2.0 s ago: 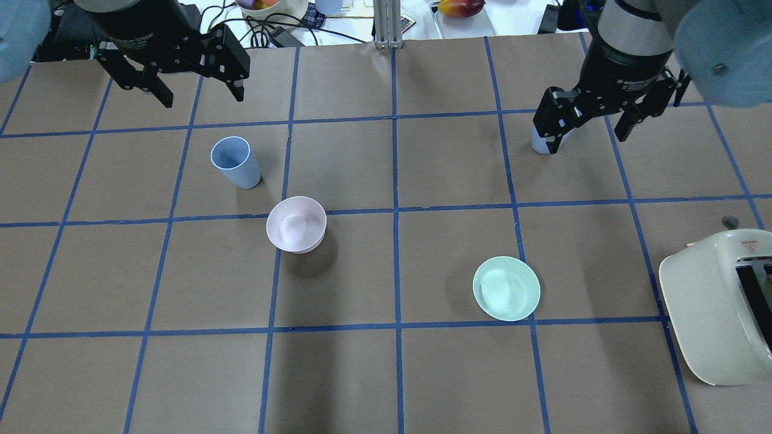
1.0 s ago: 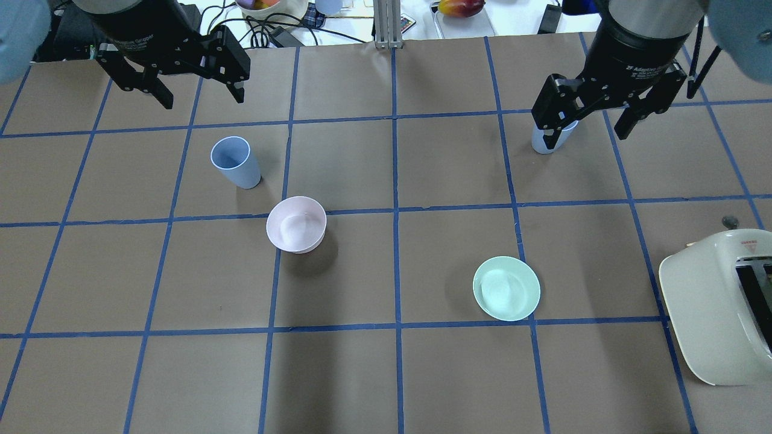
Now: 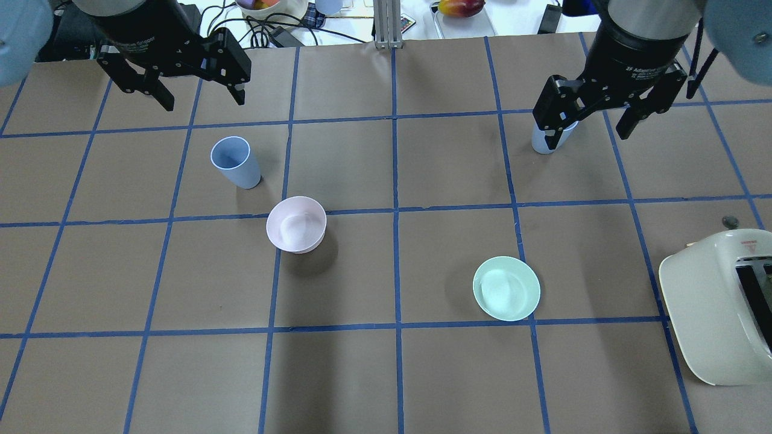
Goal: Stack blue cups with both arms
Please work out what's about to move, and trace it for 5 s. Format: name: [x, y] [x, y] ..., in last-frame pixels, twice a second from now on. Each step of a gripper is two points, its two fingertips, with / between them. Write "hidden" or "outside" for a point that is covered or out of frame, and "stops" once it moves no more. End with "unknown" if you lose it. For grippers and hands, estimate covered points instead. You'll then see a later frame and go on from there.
blue cup: [236, 163] [236, 163] [236, 163] [236, 163] [236, 163] [235, 163] [268, 146] [305, 130] [367, 138] [387, 141] [387, 141]
blue cup: [555, 127] [555, 127] [555, 127] [555, 127] [555, 127] [555, 127] [556, 128] [561, 131] [575, 117] [578, 117] [563, 116]
robot's left gripper: [175, 107]/[240, 100] [178, 113]/[240, 108] [204, 124]/[254, 120] [218, 144]/[262, 141] [232, 156]/[266, 153] [251, 154]/[254, 154] [286, 136]/[288, 135] [353, 119]/[355, 118] [396, 134]/[398, 133] [402, 136]/[404, 135] [375, 115]/[402, 105]
robot's right gripper: [551, 144]/[616, 136] [554, 132]/[616, 123] [599, 106]/[653, 97] [584, 102]/[630, 94] [564, 108]/[606, 103] [558, 120]/[595, 116] [569, 130]/[579, 129] [580, 126]/[582, 126] [597, 114]/[599, 114] [594, 118]/[596, 118] [573, 117]/[575, 117]

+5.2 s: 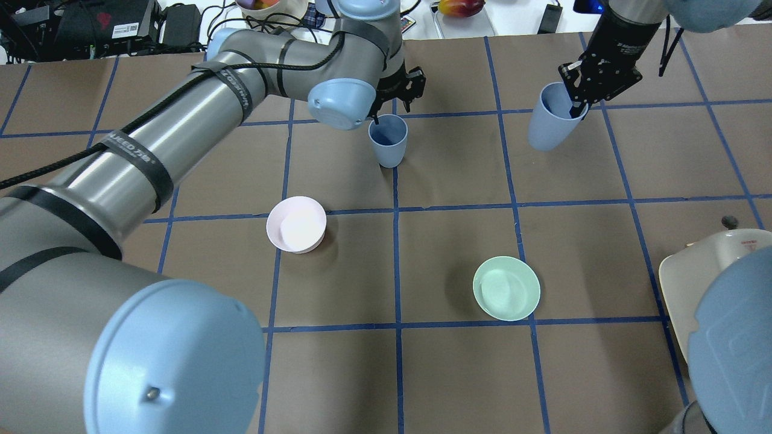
blue cup: [556, 116] [465, 110] [405, 110] [389, 110] [386, 113] [384, 119] stops
robot's left gripper: [344, 94]/[385, 79] [271, 66]/[321, 55] [206, 55]/[266, 44] [184, 94]/[246, 83] [182, 142]/[246, 132] [181, 132]/[244, 121] [179, 118]/[241, 108] [179, 122]/[241, 111] stops
robot's right gripper: [552, 115]/[555, 115] [481, 113]/[484, 113] [421, 115]/[423, 115] [407, 112]/[409, 113] [406, 117]/[408, 118] [400, 118]/[413, 121] [394, 101]/[437, 110] [445, 87]/[498, 91] [506, 131]/[564, 132] [522, 156]/[584, 157] [532, 158]/[596, 158]

